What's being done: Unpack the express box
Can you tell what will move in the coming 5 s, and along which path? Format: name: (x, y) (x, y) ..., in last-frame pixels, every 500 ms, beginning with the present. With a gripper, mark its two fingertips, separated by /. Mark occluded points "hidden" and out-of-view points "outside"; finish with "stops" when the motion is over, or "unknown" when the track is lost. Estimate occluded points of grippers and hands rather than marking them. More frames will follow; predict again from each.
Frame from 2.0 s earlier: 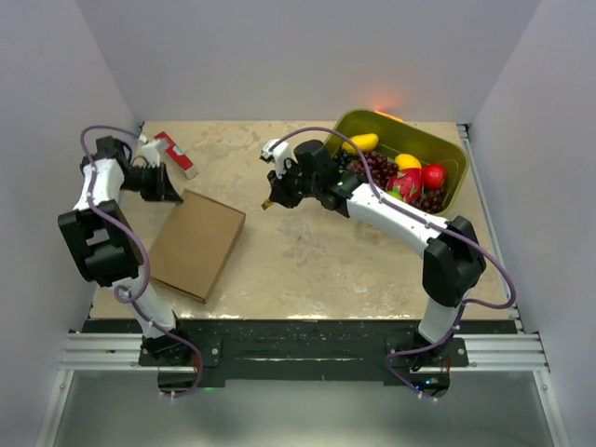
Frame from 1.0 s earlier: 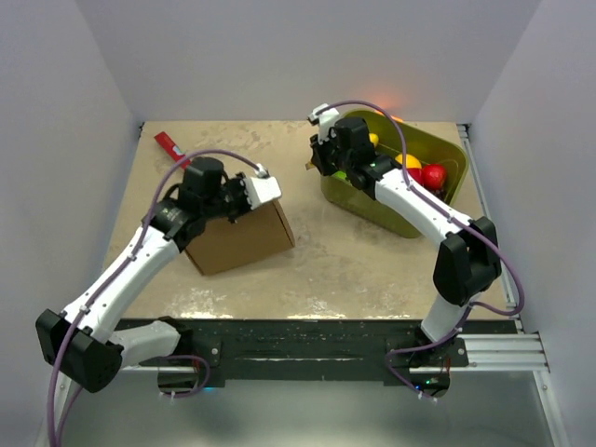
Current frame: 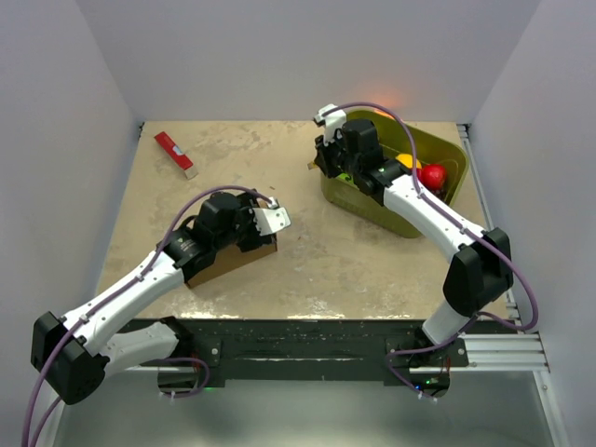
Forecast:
yellow utility knife: (324, 163) (325, 160) (331, 136) (339, 139) (324, 160) (298, 171) (289, 175) (287, 179) stops
robot's left gripper: (250, 201)/(262, 230) (257, 166)/(275, 201) (248, 202)/(263, 231) (236, 208)/(251, 236) (239, 217)/(249, 235) (241, 215)/(253, 232) stops
robot's right gripper: (318, 160)/(320, 158) (320, 157)/(323, 155) (331, 131)/(334, 130) (336, 133)/(338, 132) (319, 160)/(322, 158) (293, 168)/(296, 167) (286, 171)/(289, 170) (284, 177)/(287, 176) stops

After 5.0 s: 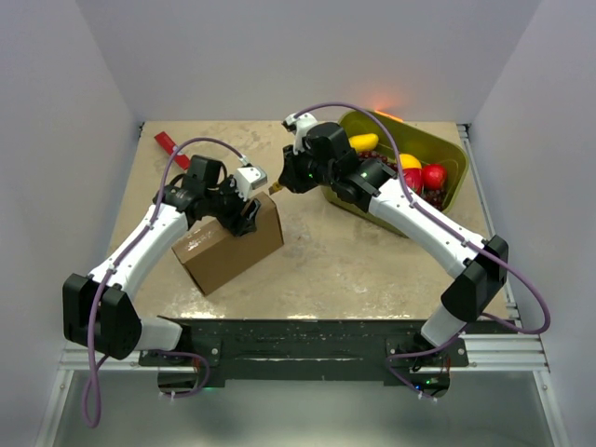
yellow utility knife: (285, 182) (284, 182) (283, 182) (281, 183) (282, 180) (283, 178) (281, 171) (276, 171) (275, 173) stops
robot's right gripper: (282, 179)/(285, 178) (282, 179)/(285, 177) (281, 180)/(284, 179) (277, 180)/(280, 178) (278, 180)/(281, 179) (278, 177)/(281, 176) (278, 169)/(280, 167) (272, 168)/(274, 167) (271, 171)/(274, 169) stops

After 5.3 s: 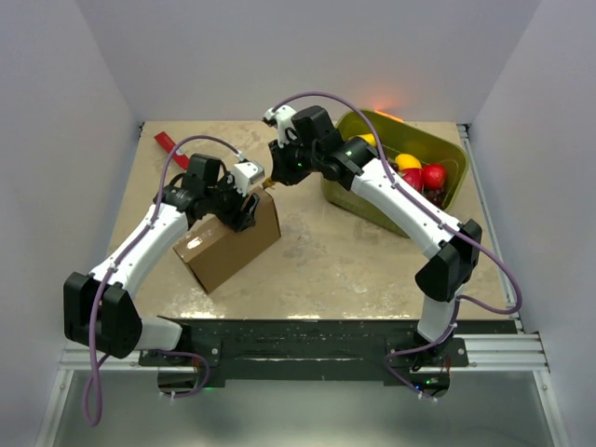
yellow utility knife: (277, 178) (278, 181) (280, 186) (285, 190) (305, 168) (321, 149) (317, 142) (314, 143) (308, 156) (301, 160) (304, 162)
robot's left gripper: (240, 208)/(254, 222) (237, 207)/(252, 221) (233, 204)/(249, 217) (232, 203)/(248, 216) (232, 202)/(248, 216) (245, 203)/(260, 222) (247, 194)/(261, 215) (249, 178)/(264, 200) (265, 144)/(276, 169) (282, 147)/(288, 170) (295, 154)/(296, 164)
robot's right gripper: (274, 177)/(277, 176) (271, 176)/(274, 174) (280, 190)/(282, 188) (284, 197)/(286, 195) (294, 204)/(296, 202) (319, 154)/(322, 152) (319, 145)/(322, 144) (319, 148)/(321, 147) (315, 163)/(317, 160) (311, 162)/(311, 159) (305, 167)/(306, 164)

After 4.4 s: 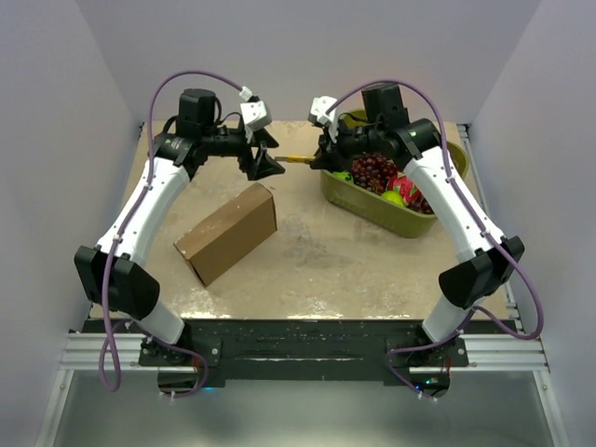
yellow utility knife: (301, 160) (304, 162) (309, 168) (312, 174) (307, 169) (305, 162) (308, 141) (313, 132) (310, 145) (296, 167) (286, 175)
robot's left gripper: (279, 145)/(285, 169) (294, 152)/(296, 164) (299, 168)/(299, 169) (297, 177)/(297, 177) (298, 175)/(297, 175) (297, 173)/(297, 174) (293, 153)/(299, 167) (238, 172)/(258, 196) (233, 193)/(251, 216) (238, 207)/(251, 225) (236, 207)/(250, 223)
robot's right gripper: (312, 164)/(313, 161) (305, 167)/(306, 164) (306, 172)/(309, 158) (315, 171)/(319, 154) (312, 172)/(314, 160) (306, 171)/(307, 169) (308, 140)/(310, 138) (318, 135)/(322, 133) (305, 144)/(308, 142) (290, 173)/(293, 170) (285, 174)/(288, 172)

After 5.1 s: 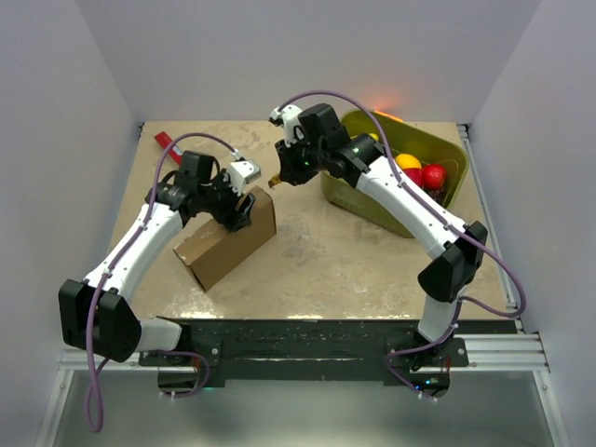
yellow utility knife: (284, 175) (278, 174) (276, 172) (276, 171) (276, 174) (280, 179) (283, 183) (282, 185) (283, 187) (297, 193) (310, 195)
robot's left gripper: (236, 206)/(250, 222) (237, 205)/(251, 221) (237, 205)/(252, 220) (238, 205)/(252, 220) (239, 204)/(253, 219) (239, 202)/(254, 216) (238, 201)/(253, 216) (238, 201)/(253, 215) (235, 200)/(251, 214) (233, 199)/(250, 213) (236, 181)/(259, 197)
robot's right gripper: (282, 177)/(286, 174) (277, 176)/(280, 173) (274, 175)/(277, 172) (275, 172)/(278, 170) (274, 174)/(277, 172) (278, 181)/(282, 178) (284, 186)/(287, 184) (287, 189)/(290, 186) (281, 191)/(284, 188) (297, 199)/(300, 196) (315, 201)/(318, 198)

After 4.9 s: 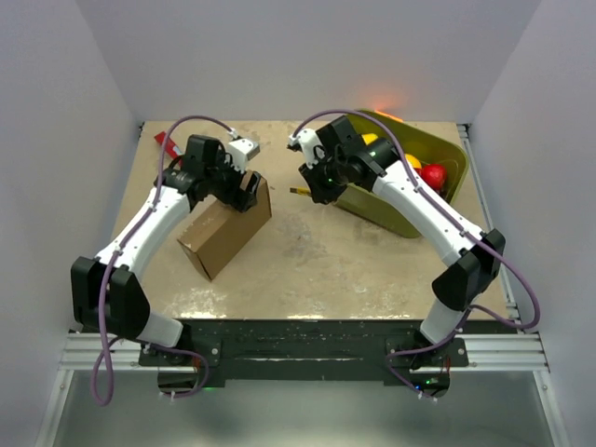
yellow utility knife: (312, 195) (293, 197) (268, 189) (250, 186) (266, 173) (337, 145) (331, 154) (316, 168) (315, 170) stops
robot's left gripper: (234, 186)/(256, 202) (168, 161)/(179, 164) (196, 248)/(197, 249) (223, 242)/(227, 251) (209, 199)/(215, 232) (230, 159)/(224, 197) (246, 103)/(259, 139) (300, 143)/(302, 173) (306, 160)/(307, 178) (310, 176)/(310, 178) (307, 182)/(307, 184)
robot's right gripper: (315, 199)/(318, 196) (299, 208)/(302, 206) (270, 193)/(273, 191) (241, 197)/(244, 194) (259, 179)/(262, 176) (337, 150)/(340, 148) (340, 163)/(342, 160) (317, 174)/(317, 169) (318, 169)/(319, 164) (319, 177)/(321, 168) (323, 179)/(329, 157)

